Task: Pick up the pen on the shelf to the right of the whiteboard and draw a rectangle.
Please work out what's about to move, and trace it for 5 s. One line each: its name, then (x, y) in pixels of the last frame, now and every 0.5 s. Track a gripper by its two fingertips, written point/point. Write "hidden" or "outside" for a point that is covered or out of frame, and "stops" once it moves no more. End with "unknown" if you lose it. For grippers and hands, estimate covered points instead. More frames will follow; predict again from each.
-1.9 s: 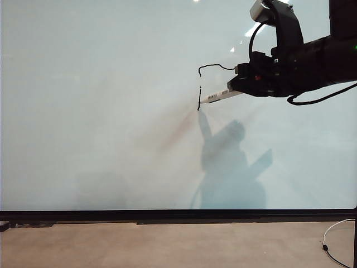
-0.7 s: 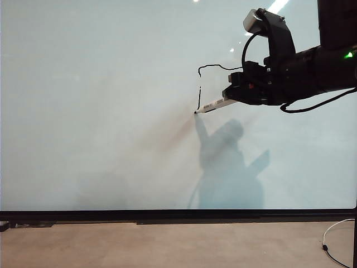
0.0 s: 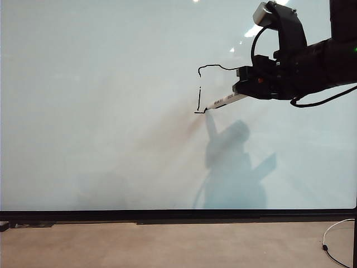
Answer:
white marker pen with black tip: (231, 99) (254, 100) (265, 97) (268, 97) (270, 97) (275, 94) (277, 99) (274, 104) (271, 103) (267, 100) (263, 97)
robot's right gripper: (236, 89)/(239, 89) (258, 91)/(261, 91) (271, 87)/(274, 87) (273, 88)/(276, 88) (276, 88)/(279, 88) (276, 81)/(279, 81) (280, 93)/(283, 92) (276, 92)/(279, 90) (273, 91)/(275, 89) (269, 85)/(271, 83) (266, 86)/(268, 83)

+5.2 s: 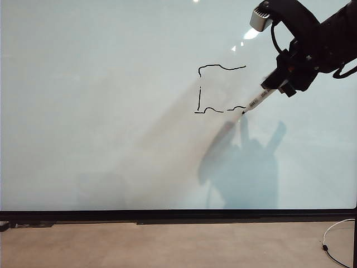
white marker pen with black tip: (262, 96) (262, 90) (264, 76) (265, 67) (264, 62) (265, 56) (265, 52) (264, 48) (264, 44) (279, 37) (302, 30)
robot's right gripper: (265, 84)/(267, 81) (264, 76)/(266, 74) (267, 62)/(269, 60) (266, 52)/(268, 49) (265, 46)/(267, 43) (266, 40)/(269, 38) (265, 35)/(267, 32) (264, 32)/(267, 30) (265, 27)/(267, 24) (280, 19)/(283, 16) (309, 7)/(312, 5)

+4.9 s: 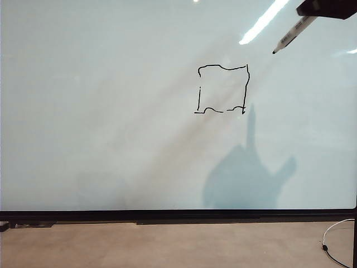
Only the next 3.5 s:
white marker pen with black tip: (297, 30) (323, 31) (352, 26) (356, 41) (356, 70) hidden hidden hidden
robot's right gripper: (303, 7)/(306, 6) (331, 7)/(335, 6) outside outside outside outside outside outside

